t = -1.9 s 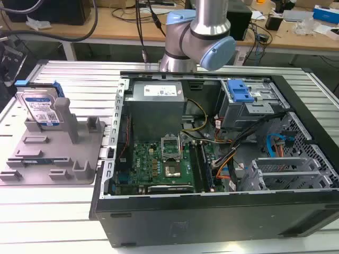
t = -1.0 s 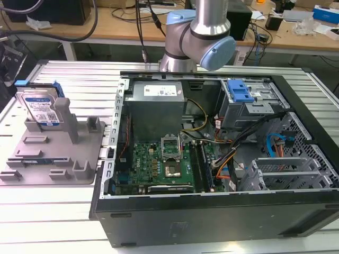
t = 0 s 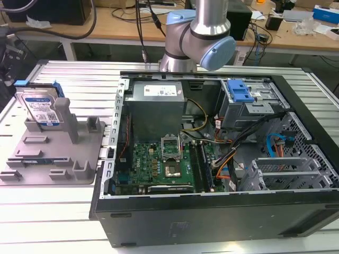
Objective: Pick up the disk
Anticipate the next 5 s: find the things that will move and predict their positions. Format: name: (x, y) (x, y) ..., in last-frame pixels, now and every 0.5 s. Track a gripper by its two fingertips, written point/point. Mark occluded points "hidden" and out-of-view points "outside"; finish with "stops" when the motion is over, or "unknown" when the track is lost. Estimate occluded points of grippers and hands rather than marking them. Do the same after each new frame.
gripper: (18, 95)/(7, 94) (18, 94)/(6, 93) (18, 93)/(6, 92) (19, 92)/(6, 91) (20, 91)/(6, 90) (21, 90)/(6, 90) (21, 90)/(6, 90) (20, 90)/(6, 90) stops

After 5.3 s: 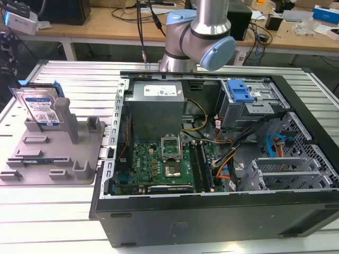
gripper: (19, 87)/(4, 91) (18, 87)/(4, 91) (18, 86)/(5, 90) (18, 84)/(5, 89) (21, 81)/(10, 89) (21, 77)/(10, 85) stops

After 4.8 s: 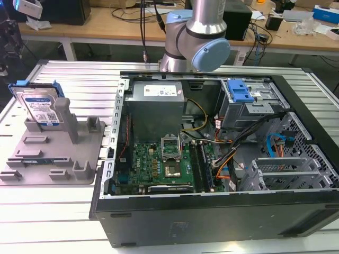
gripper: (21, 76)/(10, 84) (21, 77)/(11, 85) (22, 78)/(12, 87) (23, 80)/(14, 89) (24, 81)/(15, 90) (25, 82)/(16, 92) (26, 83)/(17, 93) (27, 84)/(18, 94) (27, 86)/(19, 95) stops

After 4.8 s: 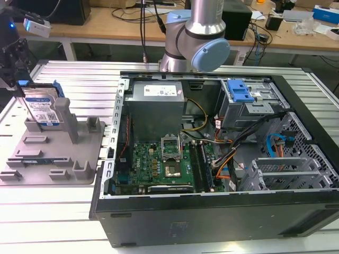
gripper: (29, 87)/(20, 97) (29, 88)/(20, 98) (29, 89)/(21, 99) (29, 89)/(21, 100) (30, 90)/(22, 101) (30, 90)/(22, 101) (30, 91)/(22, 102) (28, 92)/(23, 101) stops

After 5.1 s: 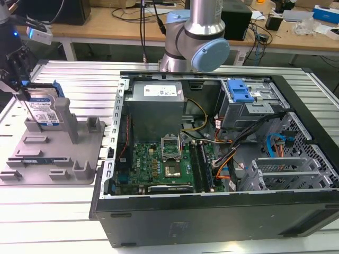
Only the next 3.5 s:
hard disk in blue caddy: (42, 105) (42, 105) (41, 102) (39, 97) (34, 86) (28, 75) (23, 63) (18, 52)
gripper: (27, 94)/(24, 100) (27, 94)/(24, 100) (25, 90)/(22, 97) (23, 85)/(19, 92) outside outside outside outside

